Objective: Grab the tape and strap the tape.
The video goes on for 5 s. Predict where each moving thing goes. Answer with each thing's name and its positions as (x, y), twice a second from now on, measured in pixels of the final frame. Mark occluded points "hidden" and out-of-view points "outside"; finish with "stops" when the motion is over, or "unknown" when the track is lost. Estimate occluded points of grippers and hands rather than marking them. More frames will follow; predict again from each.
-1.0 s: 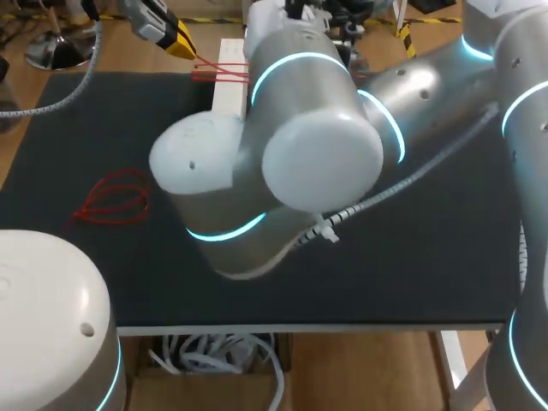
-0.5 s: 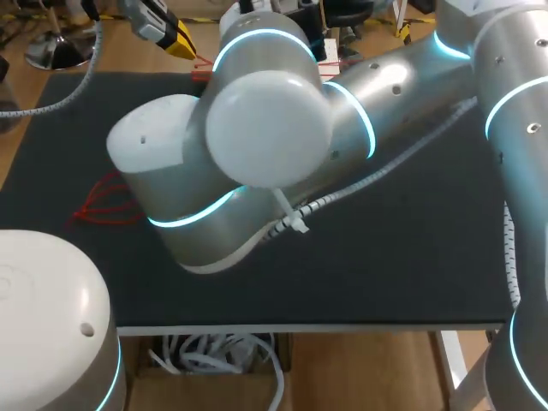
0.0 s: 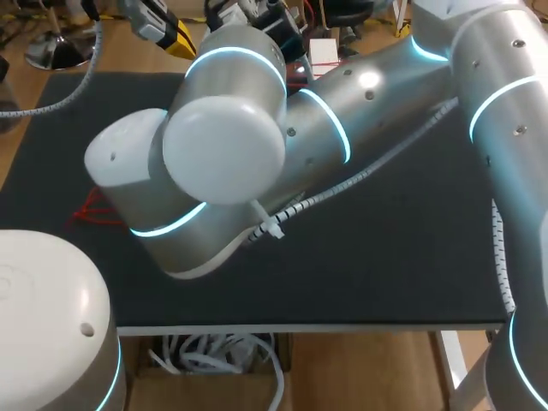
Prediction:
robot's right gripper: outside outside outside outside outside (251, 0) (244, 11) (237, 14) (231, 17) (227, 18) (222, 20)

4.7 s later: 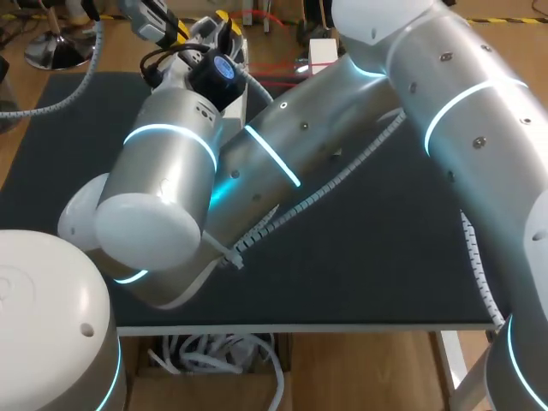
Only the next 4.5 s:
white handheld controller: hidden hidden hidden hidden hidden hidden hidden hidden (533, 296) (489, 306)
robot's left gripper: (193, 47) (193, 47) (193, 47) (193, 48) (192, 48) (192, 47) (193, 47) (193, 47) (193, 47) (121, 99)
robot's right gripper: (225, 20) (220, 21) (216, 27) (210, 30) (206, 32) (205, 31) (227, 22) outside outside outside

